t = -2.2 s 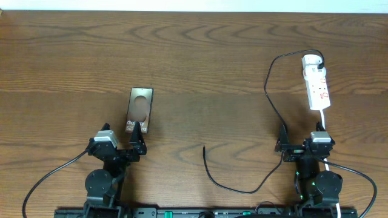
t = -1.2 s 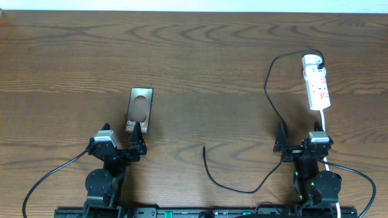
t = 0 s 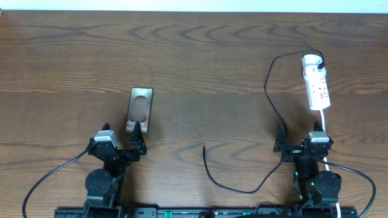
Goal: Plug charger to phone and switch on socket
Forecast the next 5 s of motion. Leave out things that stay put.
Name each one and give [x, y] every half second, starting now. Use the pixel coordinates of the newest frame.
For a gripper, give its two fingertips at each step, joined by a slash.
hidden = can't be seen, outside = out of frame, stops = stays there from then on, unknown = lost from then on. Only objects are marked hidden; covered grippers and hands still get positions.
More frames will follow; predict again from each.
robot's left gripper: [111, 125]/[138, 124] [111, 125]/[138, 124] [117, 124]/[144, 125] [118, 78]/[149, 78] [131, 83]/[154, 83] [123, 93]/[153, 93] [125, 103]/[153, 104] [126, 106]/[154, 106] [126, 102]/[153, 103] [126, 103]/[153, 105] [128, 110]/[154, 113]

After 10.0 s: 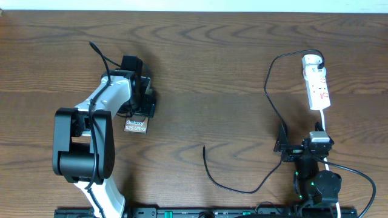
Galaxy smartphone: [139, 110] [139, 110] [139, 110] [139, 110] [139, 111] [138, 112] [141, 109] [151, 102] [175, 92] [185, 88] [185, 87]
robot's left gripper: [130, 110]/[151, 114] [130, 110]/[150, 114] [131, 111]/[150, 114] [131, 110]/[150, 114] [131, 110]/[150, 114] [130, 112]/[149, 115] [128, 106]/[148, 110] [144, 105]/[163, 104] [176, 94]/[187, 82] [184, 97]/[188, 75] [185, 98]/[186, 73]

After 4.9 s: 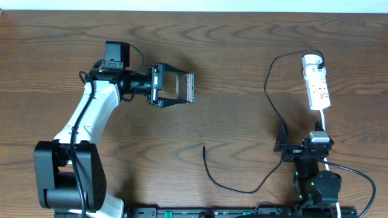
Galaxy smartphone: [185, 87] [184, 86] [184, 86] [184, 86] [180, 88] [173, 94] [170, 103] [180, 108] [188, 107] [193, 106] [196, 107]
robot's left gripper: [185, 98]/[186, 73] [185, 97]/[185, 73] [185, 97]/[185, 73] [185, 97]/[185, 73] [182, 97]/[182, 73] [173, 105]/[174, 83] [170, 113]/[172, 92] [179, 119]/[183, 97] [186, 116]/[188, 95] [193, 116]/[195, 94] [196, 117]/[198, 95]
robot's right gripper: [281, 123]/[314, 123] [281, 123]/[314, 123] [279, 124]/[312, 123] [273, 125]/[305, 119] [254, 97]/[278, 96] [231, 88]/[240, 93] [207, 96]/[221, 97] [195, 101]/[210, 99] [192, 101]/[208, 101] [191, 102]/[204, 103] [192, 103]/[202, 103]

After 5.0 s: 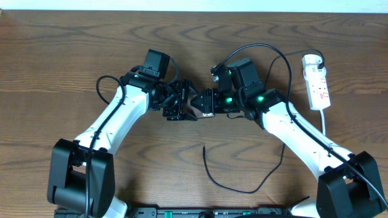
Galaxy smartphone: [196, 107] [197, 108] [198, 110] [203, 105] [222, 87] [219, 48] [209, 45] [204, 48] [202, 42] [200, 39] [199, 36]
robot's left gripper: [196, 117]/[198, 95] [197, 117]/[199, 95] [197, 108]/[198, 99] [196, 114]/[199, 89] [188, 85]/[192, 56] [189, 58]/[195, 35] [187, 51]/[194, 29] [193, 51]/[201, 29] [190, 46]/[196, 23] [191, 39]/[194, 17] [192, 34]/[193, 19]
robot's right gripper: [192, 103]/[202, 103] [194, 105]/[201, 106] [199, 108]/[199, 108] [202, 104]/[202, 104] [226, 84]/[226, 85] [229, 49]/[229, 49] [218, 43]/[218, 43] [206, 48]/[207, 48] [205, 41]/[205, 42] [204, 40]/[204, 40] [205, 38]/[205, 38]

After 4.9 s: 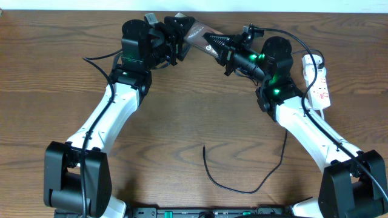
Galaxy smartphone: [199, 36] [199, 36] [199, 38] [199, 38] [200, 39] [200, 40] [202, 44] [199, 44] [196, 47] stops
robot's left gripper: [192, 35]/[193, 20] [192, 35]/[193, 20] [192, 39]/[194, 21] [192, 36]/[193, 17] [192, 35]/[193, 16] [192, 37]/[193, 12] [188, 37]/[190, 11] [182, 36]/[184, 10] [182, 32]/[183, 16] [184, 31]/[185, 18] [185, 28]/[185, 22]
robot's right gripper: [205, 38]/[205, 38] [205, 40]/[205, 40] [204, 42]/[204, 42] [204, 41]/[204, 41] [204, 41]/[204, 41] [204, 41]/[204, 41] [208, 44]/[208, 45] [208, 45]/[208, 45] [201, 48]/[201, 49] stops

